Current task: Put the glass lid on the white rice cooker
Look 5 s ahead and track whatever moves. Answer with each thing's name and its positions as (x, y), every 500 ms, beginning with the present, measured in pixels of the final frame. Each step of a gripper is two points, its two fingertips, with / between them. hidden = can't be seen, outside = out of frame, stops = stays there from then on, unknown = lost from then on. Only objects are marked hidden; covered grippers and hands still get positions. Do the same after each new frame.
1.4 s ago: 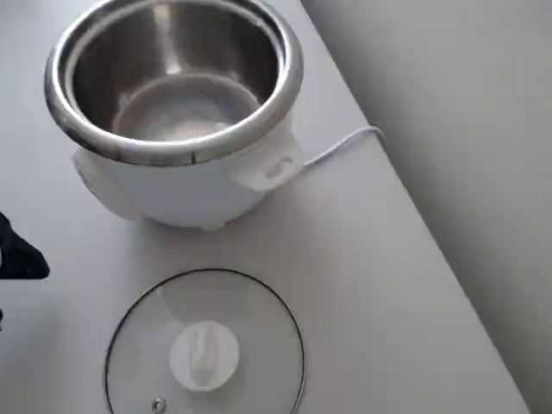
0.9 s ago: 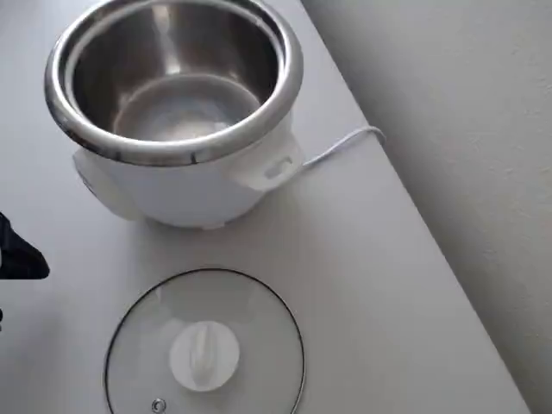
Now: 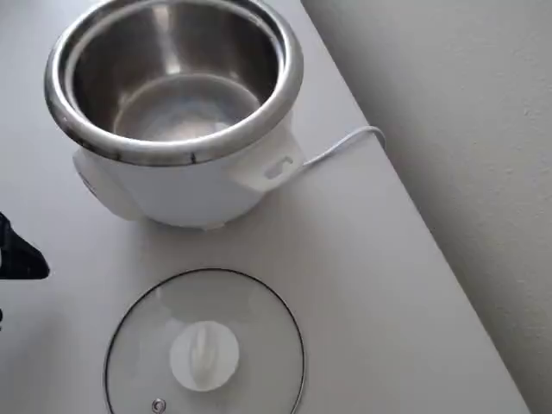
glass lid with white handle: (204, 365) (204, 365) (204, 365) (204, 365) (204, 365) (204, 366) (204, 366) (198, 364) (183, 356) (155, 250) (124, 119)
black robot gripper: (48, 272)/(46, 275) (55, 273)/(51, 277) (62, 274)/(57, 279) (84, 274)/(76, 287) (124, 284)/(115, 305) (161, 313)/(153, 327) (198, 342)/(190, 349) (212, 355)/(205, 358) (193, 345)/(187, 348) (164, 238)/(158, 239) (133, 106)/(127, 106)

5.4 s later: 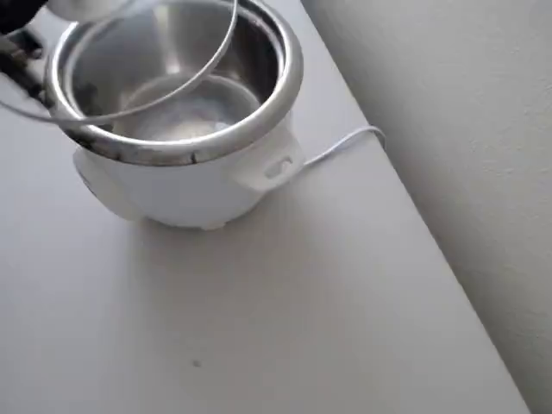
glass lid with white handle: (100, 14) (136, 41) (161, 58) (171, 62) (178, 64) stops
black robot gripper: (108, 0)/(102, 0) (147, 0)/(147, 0) (176, 0)/(180, 1) (190, 0)/(195, 2) (184, 0)/(194, 9) (143, 7)/(161, 27) (81, 41)/(89, 53) (41, 161)/(41, 167) (33, 234)/(30, 238) (42, 261)/(39, 266) (47, 278)/(45, 282)

